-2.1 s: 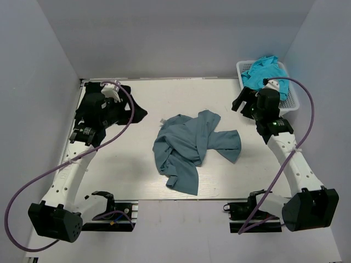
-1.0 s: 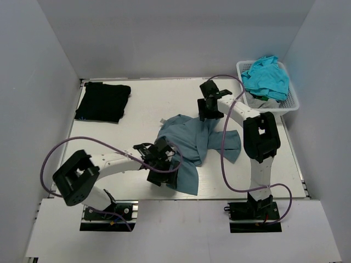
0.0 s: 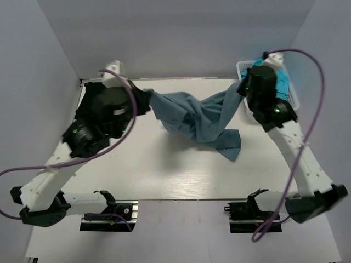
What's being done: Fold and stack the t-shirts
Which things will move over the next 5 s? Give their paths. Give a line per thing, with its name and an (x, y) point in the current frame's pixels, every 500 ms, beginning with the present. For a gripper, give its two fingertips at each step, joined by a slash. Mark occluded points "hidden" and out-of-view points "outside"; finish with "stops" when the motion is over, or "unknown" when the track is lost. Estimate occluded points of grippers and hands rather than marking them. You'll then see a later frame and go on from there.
grey-blue t-shirt: (200, 118) (179, 97) (194, 128) (187, 147) (180, 145) (180, 145) (180, 146) (178, 151) stops
robot's left gripper: (150, 93)/(150, 93) (49, 61)/(49, 61) (68, 70)/(68, 70) (126, 102)/(126, 102) (124, 96)/(139, 87) (141, 147)/(156, 139) (135, 152)/(150, 145) (120, 148)/(136, 139) (127, 152)/(142, 142) (128, 156)/(144, 146) (137, 159)/(151, 149)
robot's right gripper: (244, 80)/(244, 80) outside (342, 69)/(342, 69) (237, 102)/(237, 102) (225, 91)/(240, 95) (209, 145)/(224, 146) (201, 171)/(215, 170) (186, 174)/(200, 167) (173, 172)/(185, 162) (175, 166)/(180, 162) (176, 162)/(179, 160)

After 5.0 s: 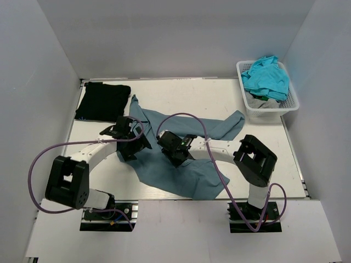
grey-blue t-shirt: (178, 151) (178, 151) (177, 149) (177, 149) (179, 144) (176, 147) (175, 145) (178, 139) (182, 137) (181, 135) (180, 127)
robot's left gripper: (137, 158)/(151, 148) (134, 163)/(148, 153) (134, 164)/(148, 153) (130, 164)/(145, 154) (123, 160)/(139, 153) (127, 141)/(144, 134) (147, 126)/(162, 120) (148, 105)/(163, 101) (143, 111)/(159, 107) (137, 140)/(153, 136) (136, 114)/(151, 113)
robot's right gripper: (176, 163)/(179, 160) (178, 157)/(178, 157) (182, 136)/(182, 136) (187, 112)/(187, 112) (212, 66)/(226, 62) (201, 99)/(217, 96) (201, 136)/(216, 136) (193, 165)/(207, 163) (198, 132)/(213, 132) (209, 133)/(225, 135) (215, 122)/(231, 124)

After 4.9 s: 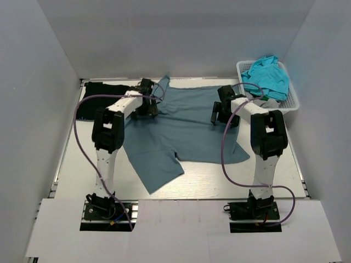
grey-blue t-shirt: (181, 127) (178, 126) (178, 126) (178, 126) (178, 126) (183, 128) (187, 135) (187, 137) (186, 136) (185, 128) (184, 125)
robot's left gripper: (136, 120)/(152, 118) (132, 125)/(149, 123) (132, 171)/(149, 165) (144, 181)/(158, 176) (152, 182)/(152, 182) (143, 175)/(143, 175) (127, 189)/(145, 184) (149, 134)/(166, 130) (147, 117)/(162, 113) (145, 107)/(159, 104) (145, 102)/(159, 100)
robot's right gripper: (216, 124)/(231, 127) (213, 114)/(229, 116) (237, 146)/(253, 155) (237, 149)/(248, 156) (242, 154)/(242, 154) (260, 147)/(260, 147) (250, 170)/(264, 180) (234, 135)/(251, 143) (215, 119)/(230, 122) (211, 100)/(225, 102) (209, 90)/(223, 91)

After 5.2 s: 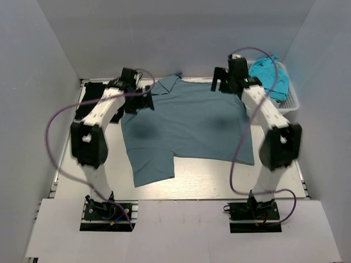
grey-blue t-shirt: (184, 125) (184, 125) (184, 125) (184, 126) (183, 128) (183, 134) (187, 127) (187, 120) (187, 118) stops
robot's left gripper: (138, 114)/(154, 110) (124, 187)/(141, 179) (134, 186)/(144, 179) (143, 186)/(143, 186) (140, 187)/(140, 187) (140, 194)/(140, 194) (154, 143)/(154, 143) (148, 114)/(148, 114) (143, 101)/(143, 101) (144, 95)/(148, 94) (130, 125)/(146, 118)
robot's right gripper: (213, 88)/(229, 91) (233, 148)/(249, 156) (240, 148)/(255, 158) (242, 157)/(255, 169) (246, 162)/(247, 163) (249, 171)/(249, 171) (250, 150)/(250, 150) (252, 131)/(252, 131) (249, 125)/(249, 125) (242, 119)/(250, 122) (238, 132)/(254, 139)

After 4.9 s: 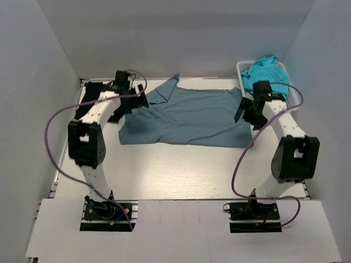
grey-blue t-shirt: (187, 116) (187, 116) (186, 118) (184, 142) (183, 150) (183, 150) (183, 150) (183, 150) (183, 150) (181, 146) (179, 146)
robot's left gripper: (133, 112)/(148, 106) (134, 134)/(149, 127) (134, 142)/(148, 134) (127, 180)/(142, 169) (122, 157)/(139, 146) (136, 124)/(150, 119) (143, 125)/(153, 120) (148, 121)/(148, 121) (145, 115)/(145, 115) (137, 89)/(137, 89) (135, 92)/(135, 92)
robot's right gripper: (237, 122)/(253, 129) (242, 141)/(256, 149) (248, 145)/(248, 145) (248, 166)/(248, 166) (247, 148)/(262, 160) (246, 132)/(260, 142) (244, 132)/(259, 142) (244, 132)/(258, 142) (235, 125)/(251, 132) (230, 109)/(245, 115) (225, 106)/(240, 111)

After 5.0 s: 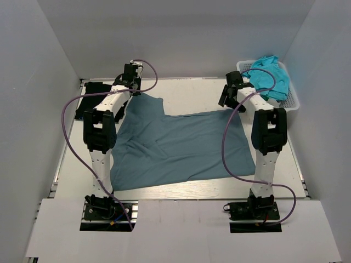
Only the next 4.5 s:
grey-blue t-shirt: (179, 146) (179, 146) (179, 146) (180, 147) (180, 151) (180, 157) stops
robot's left gripper: (135, 92)/(135, 92) (135, 93)/(135, 93) (135, 95)/(135, 95) (128, 98)/(128, 98) (127, 118)/(127, 118) (127, 151)/(127, 151) (111, 180)/(130, 171) (120, 151)/(137, 142) (126, 150)/(140, 140) (126, 151)/(139, 139)
robot's right gripper: (225, 106)/(240, 111) (223, 107)/(234, 112) (229, 111)/(229, 111) (232, 113)/(232, 113) (238, 121)/(238, 121) (239, 128)/(239, 128) (237, 149)/(253, 156) (202, 129)/(218, 128) (152, 144)/(161, 133) (136, 151)/(143, 141)

